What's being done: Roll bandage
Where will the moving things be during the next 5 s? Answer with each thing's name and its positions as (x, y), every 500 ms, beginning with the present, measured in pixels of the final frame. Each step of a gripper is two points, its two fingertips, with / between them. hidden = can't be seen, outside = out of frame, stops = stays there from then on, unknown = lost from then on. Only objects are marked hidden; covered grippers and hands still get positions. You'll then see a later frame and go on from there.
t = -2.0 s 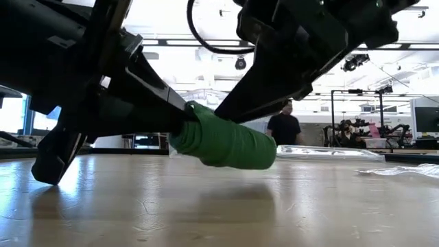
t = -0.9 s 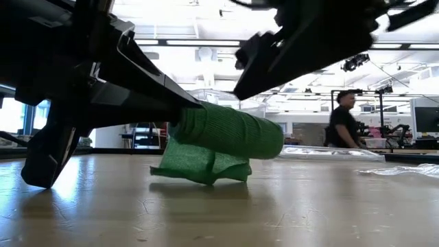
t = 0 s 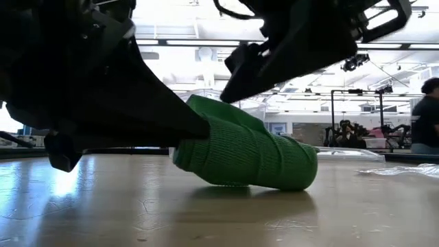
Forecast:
green bandage roll: (245, 150) (245, 145) (232, 139) (227, 147) (215, 147) (213, 150) (217, 154) stops
clear zipper bag: (407, 170) (407, 170) (407, 170) (407, 170) (407, 170) (407, 170) (407, 170) (405, 171) (355, 109) (327, 84) (315, 84)
robot's left gripper: (202, 140)/(203, 139) (204, 136)/(205, 135) (197, 123)/(199, 121) (163, 117)/(173, 103) (158, 66)/(168, 56) (166, 77)/(176, 68) (182, 56)/(192, 45) (222, 48)/(233, 37) (266, 33)/(279, 20) (285, 18)/outside (293, 17)/(306, 0)
robot's right gripper: (257, 84)/(223, 100) (274, 166)/(225, 171) (239, 177)/(232, 177) (241, 166)/(239, 164) (216, 170)/(212, 164) (237, 145)/(231, 139) (395, 145)/(365, 148) (374, 181)/(366, 180) (314, 70)/(314, 70) outside outside

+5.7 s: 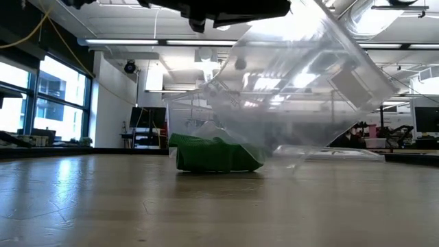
clear zipper bag: (297, 84) (294, 83) (284, 82) (262, 81) (290, 83) (297, 83) (292, 86) (288, 89) stops
robot's left gripper: (289, 8)/(289, 8) (287, 6)/(287, 6) (287, 5)/(287, 5) (287, 4)/(287, 4) (287, 4)/(287, 4) (288, 3)/(288, 3) outside outside outside outside outside
robot's right gripper: outside outside outside (307, 7)/(305, 9) (306, 22)/(303, 23) outside (306, 5)/(306, 6) (312, 18)/(311, 19) (309, 13)/(309, 13) stops

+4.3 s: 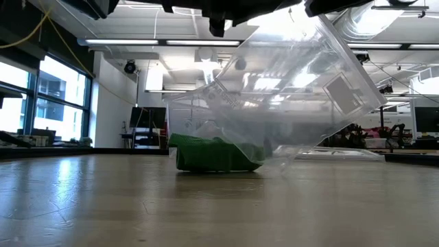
clear zipper bag: (287, 90) (289, 89) (291, 90) (292, 91) (283, 82) (265, 62) (254, 53) (251, 57) (246, 57) (241, 56) (247, 59)
robot's right gripper: (309, 12)/(309, 13) (309, 11)/(308, 11) (316, 10)/(308, 16) (304, 9)/(299, 13) (305, 22)/(304, 23) (320, 25)/(319, 27) (347, 38)/(345, 39) (356, 31)/(350, 35) outside outside/(288, 8) outside/(284, 11)

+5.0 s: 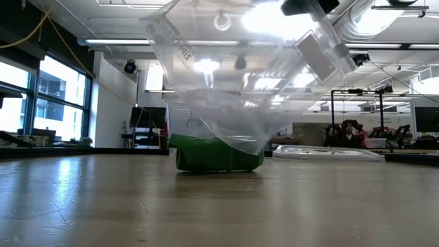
clear zipper bag: (247, 59) (249, 59) (254, 58) (231, 57) (224, 57) (231, 57) (239, 55) (244, 56) (247, 53) (250, 51) (256, 59)
robot's right gripper: outside/(283, 9) outside outside outside/(283, 6) (285, 4)/(276, 14) outside/(281, 4) outside outside/(276, 3) outside (286, 26)/(279, 30) (286, 24)/(286, 24)

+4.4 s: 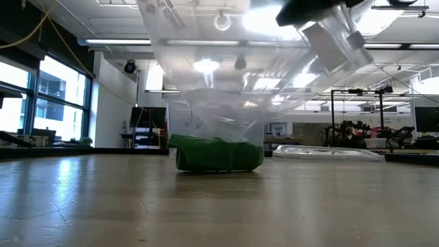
clear zipper bag: (248, 49) (255, 57) (261, 65) (263, 73) (263, 77) (262, 79) (260, 80) (257, 84) (252, 96) (245, 108) (241, 108)
robot's left gripper: outside outside outside (271, 15)/(283, 3) outside (266, 7)/outside (271, 24)/(282, 16) (265, 45)/(274, 39) (258, 58)/(266, 53) (252, 75)/(255, 72) (248, 81)/(250, 80)
robot's right gripper: (291, 11)/(277, 20) (288, 37)/(288, 37) (287, 38)/(287, 38) (282, 58)/(282, 58) (286, 59)/(286, 59) (282, 61)/(282, 61) (274, 55)/(274, 55) (276, 58)/(276, 58) (264, 71)/(264, 71) (258, 91)/(258, 91) (255, 86)/(255, 86)

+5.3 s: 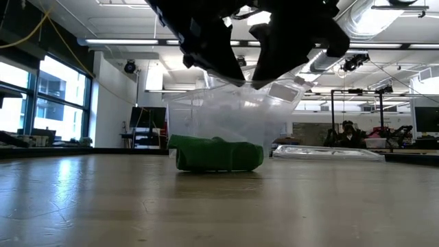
clear zipper bag: (240, 110) (237, 109) (233, 108) (231, 107) (232, 106) (233, 104) (234, 102) (233, 96) (231, 90) (237, 95) (240, 98)
robot's left gripper: (244, 84)/(244, 84) (226, 93)/(226, 93) (240, 83)/(240, 83) (240, 69)/(240, 69) (231, 65)/(231, 65) (236, 66)/(236, 66) (235, 68)/(235, 68) (244, 55)/(244, 55) (243, 55)/(243, 55) (246, 62)/(252, 58) (252, 61)/(253, 61)
robot's right gripper: (254, 87)/(253, 87) (278, 57)/(266, 53) (253, 74)/(244, 69) (261, 92)/(250, 88) (264, 81)/(253, 77) (253, 72)/(245, 64) (256, 66)/(247, 57) (259, 80)/(248, 74) (263, 80)/(251, 76) (254, 77)/(254, 77) (253, 76)/(253, 76)

